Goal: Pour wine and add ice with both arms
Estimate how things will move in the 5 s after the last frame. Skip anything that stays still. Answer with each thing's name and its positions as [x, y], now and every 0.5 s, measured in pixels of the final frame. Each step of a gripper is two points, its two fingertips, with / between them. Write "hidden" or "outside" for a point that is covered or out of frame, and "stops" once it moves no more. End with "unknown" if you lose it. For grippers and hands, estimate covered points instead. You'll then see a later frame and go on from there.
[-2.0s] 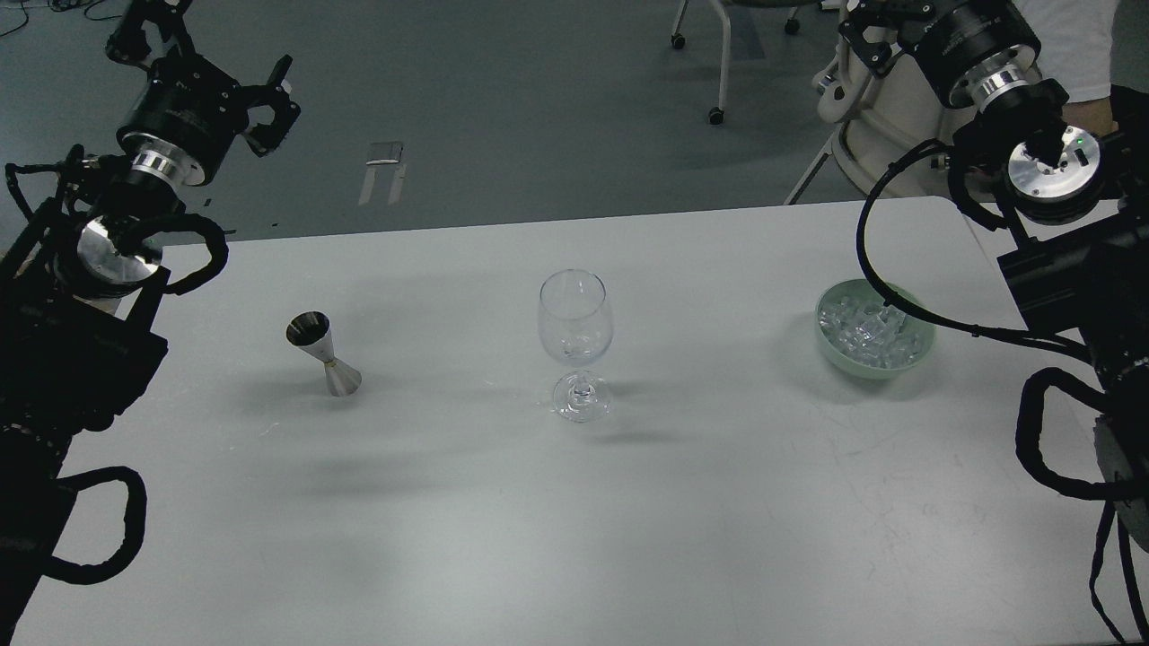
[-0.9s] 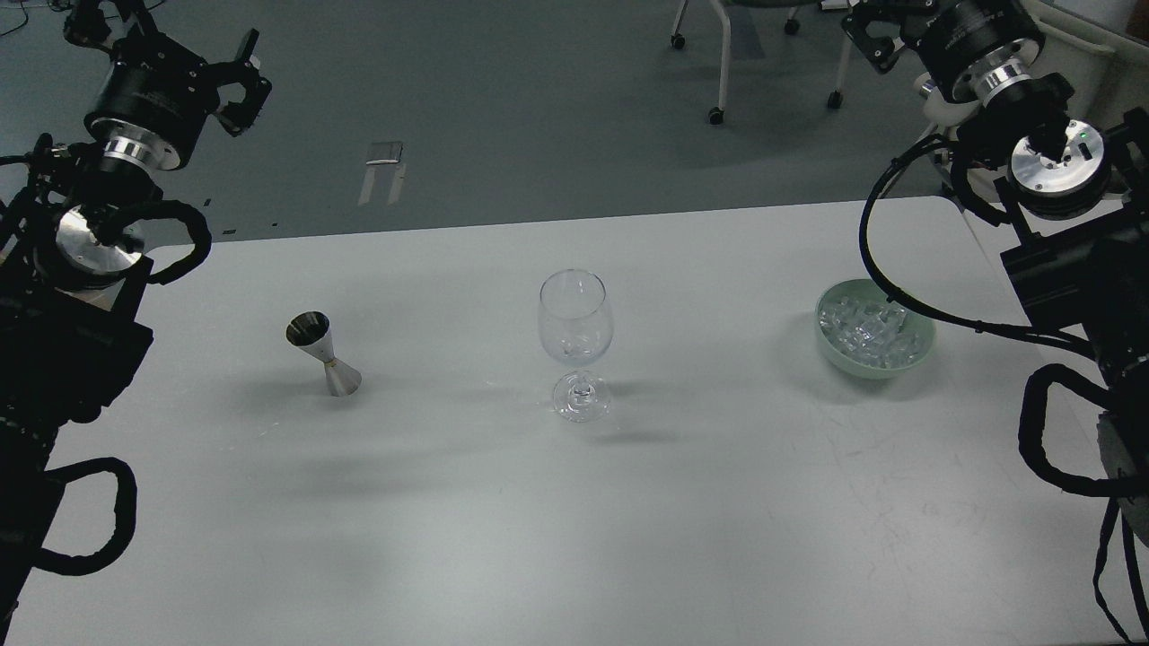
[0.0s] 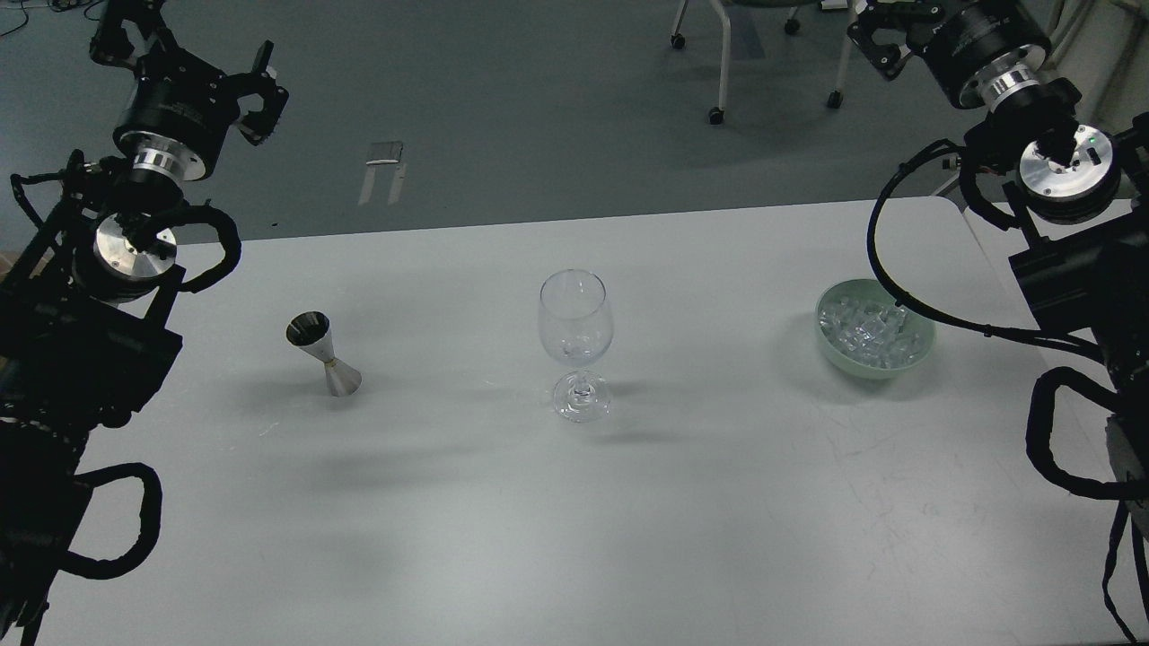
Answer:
robot's left gripper: outside/[262, 42] outside [106, 52]/[209, 114] [137, 211]/[240, 262] [221, 329]/[308, 360] [253, 364]/[328, 384] [281, 380]/[352, 393] [294, 372]/[342, 378] [314, 357]/[353, 363] [302, 353]/[342, 358] [291, 352]/[330, 357]
robot's right gripper: outside outside outside/[907, 2] outside/[912, 26] outside/[919, 41] [1023, 2]/[930, 69] [1023, 20]/[932, 85] [1049, 13]/[955, 79] [1053, 23]/[960, 89] stops

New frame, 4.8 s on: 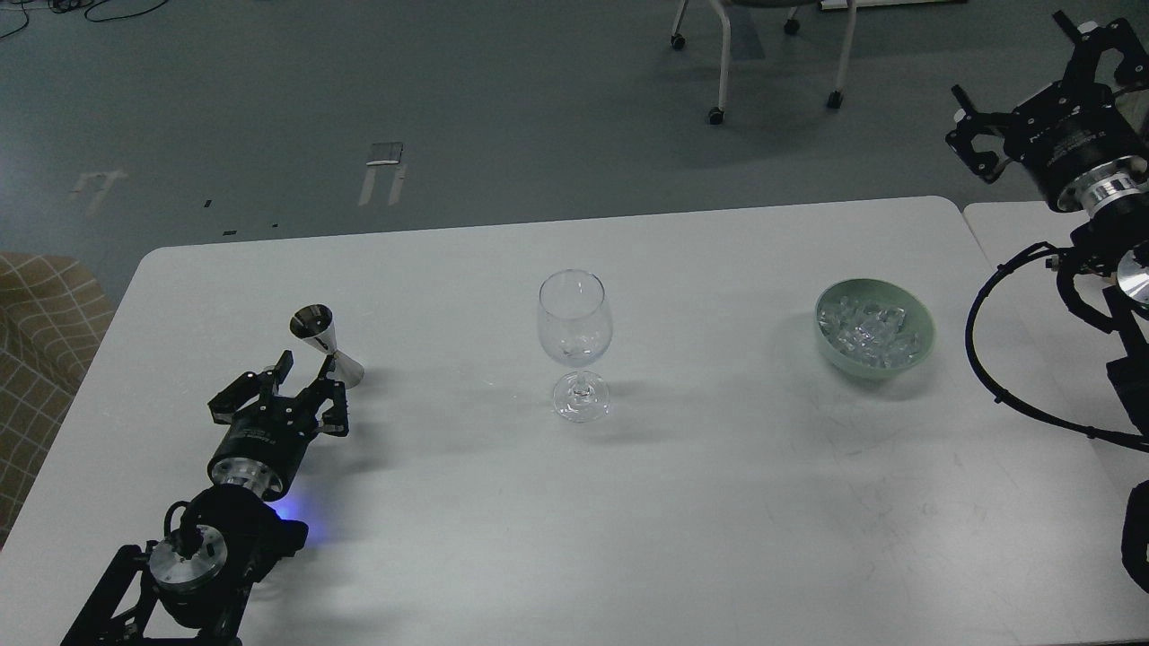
steel jigger: [327, 346] [327, 346] [327, 346] [325, 347] [325, 346] [325, 332] [356, 293] [387, 253] [454, 264] [467, 261] [479, 256]
robot's left gripper: [288, 356]/[327, 360] [297, 353]/[335, 358] [302, 345]/[338, 350] [306, 341]/[339, 345] [325, 333]/[331, 334] [327, 325]/[327, 325] [335, 261]/[335, 261] [378, 206]/[378, 206] [484, 242]/[484, 242] [531, 242]/[531, 242] [517, 237]/[517, 237]
robot's right gripper: [1053, 23]/[960, 89] [1057, 25]/[963, 91] [1057, 26]/[964, 92] [1069, 25]/[975, 91] [1069, 29]/[976, 95] [1069, 30]/[976, 96] [1066, 32]/[973, 98] [1058, 50]/[967, 114] [1075, 53]/[983, 118] [1095, 68]/[1003, 132] [1088, 71]/[997, 134]

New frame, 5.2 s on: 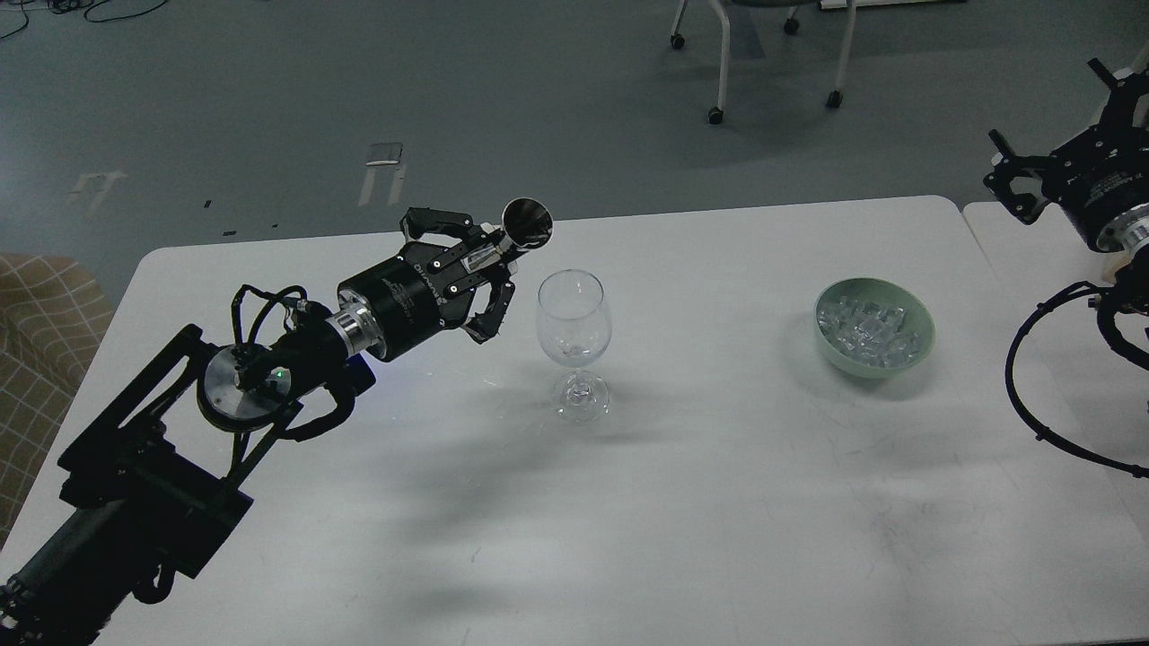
steel jigger: [483, 255] [473, 238] [479, 240] [479, 246] [481, 253] [478, 248] [476, 235] [479, 219] [475, 203] [489, 187] [488, 179]
robot's left gripper: [519, 235]/[519, 235] [506, 218]/[506, 218] [510, 215]/[510, 215] [511, 226]/[511, 226] [510, 236]/[510, 236] [501, 236]/[501, 236] [500, 228]/[500, 228] [500, 208]/[500, 208] [488, 189]/[488, 189] [504, 168]/[504, 168] [497, 158]/[497, 158]
robot's right gripper: [1088, 70]/[997, 134] [1086, 69]/[994, 133] [1086, 68]/[995, 132] [1086, 68]/[995, 132] [1087, 68]/[995, 131] [1089, 67]/[997, 130] [1096, 66]/[1003, 130] [1105, 63]/[1011, 127] [1110, 66]/[1015, 130] [1125, 65]/[1028, 129] [1127, 71]/[1030, 134]

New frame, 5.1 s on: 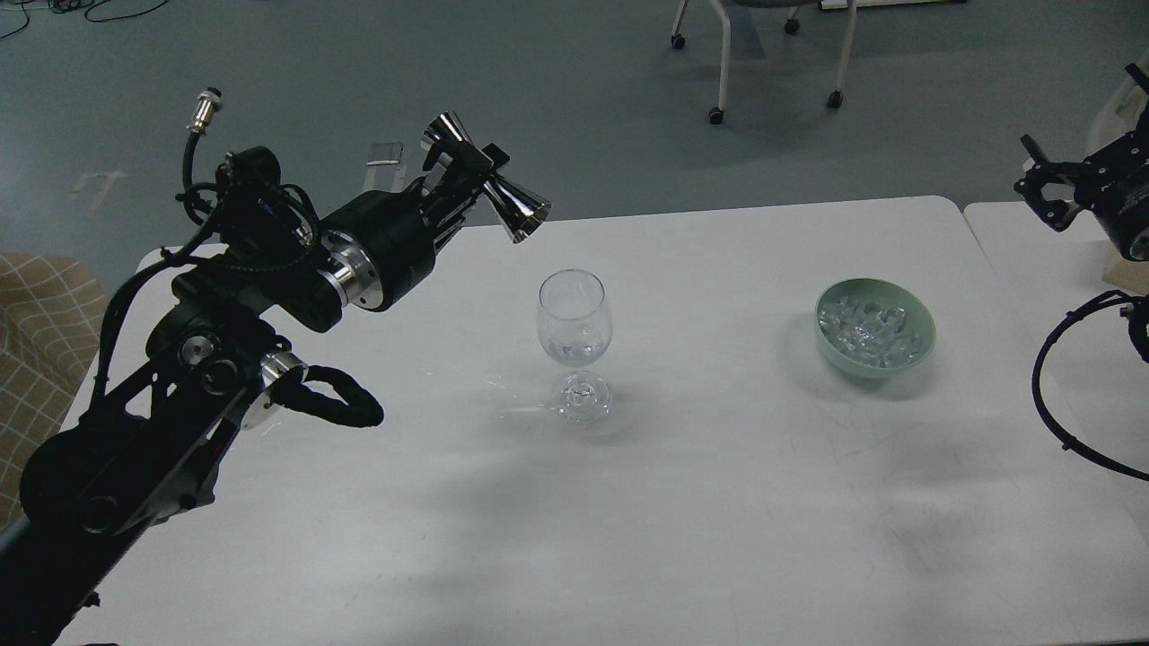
steel jigger: [486, 178] [449, 170] [389, 181] [326, 210] [263, 240] [305, 325] [323, 321] [323, 326] [326, 335] [328, 344] [326, 349]
robot's left gripper: [497, 160]/[497, 160] [445, 166]/[445, 166] [406, 136]/[406, 136] [277, 131]/[277, 131] [271, 231]/[271, 231] [312, 320]/[312, 320] [328, 316]/[328, 316] [324, 322]/[335, 325] [318, 327]/[341, 333] [311, 325]/[348, 334] [289, 306]/[341, 318]
robot's right gripper: [1126, 76]/[1030, 139] outside/[1058, 141] outside/[1061, 128] outside/[1057, 156] outside/[1068, 157] outside/[1079, 148] outside/[1071, 146] outside/[1069, 153] outside/[1082, 152] outside/[1092, 149] outside/[1094, 153]

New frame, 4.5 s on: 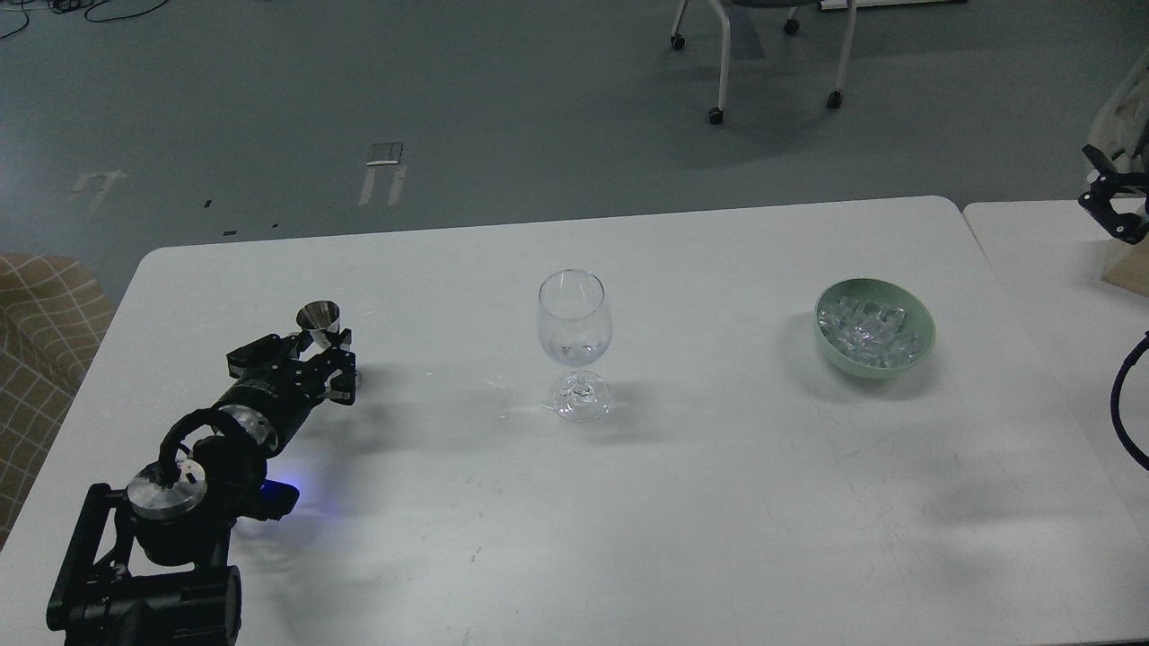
robot's left gripper: [308, 325]/[350, 335] [285, 299]/[340, 313] [265, 254]/[342, 279] [231, 136]/[314, 189] [199, 99]/[273, 168] [220, 67]/[292, 140] [216, 54]/[292, 129] [235, 33]/[311, 114] [198, 17]/[288, 94] [224, 58]/[309, 129] [227, 59]/[311, 129]
robot's right gripper: outside/[1092, 149] outside/[1094, 154] outside/[1108, 165] outside/[1081, 156] outside/[1104, 83] outside outside outside outside [1065, 56]/[1131, 91] [934, 197]/[1003, 199]

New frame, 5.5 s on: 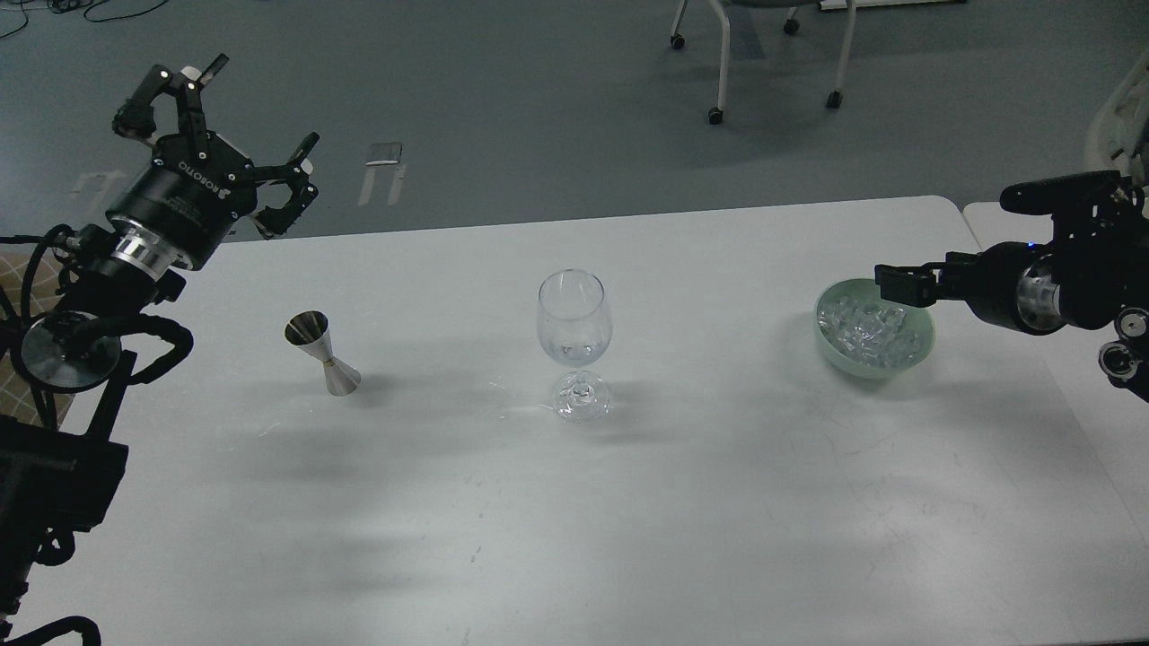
clear ice cube: [869, 325] [869, 325] [869, 325] [869, 324] [869, 321] [869, 318] [868, 284] [863, 236] [825, 191] [668, 180] [585, 190]
robot's left gripper: [224, 60]/[309, 131] [227, 71]/[310, 140] [223, 91]/[303, 157] [222, 106]/[301, 171] [221, 116]/[299, 179] [220, 119]/[298, 181] [222, 128]/[299, 190] [219, 128]/[296, 190] [215, 124]/[293, 186] [219, 127]/[296, 188] [211, 123]/[290, 184]
robot's right gripper: [879, 278]/[944, 267] [864, 306]/[907, 296] [857, 326]/[898, 314] [853, 330]/[894, 318] [855, 336]/[894, 324] [862, 337]/[876, 333] [864, 336]/[873, 334] [874, 298]/[882, 296] [813, 210]/[822, 207] [636, 197]/[644, 193] [550, 231]/[560, 226]

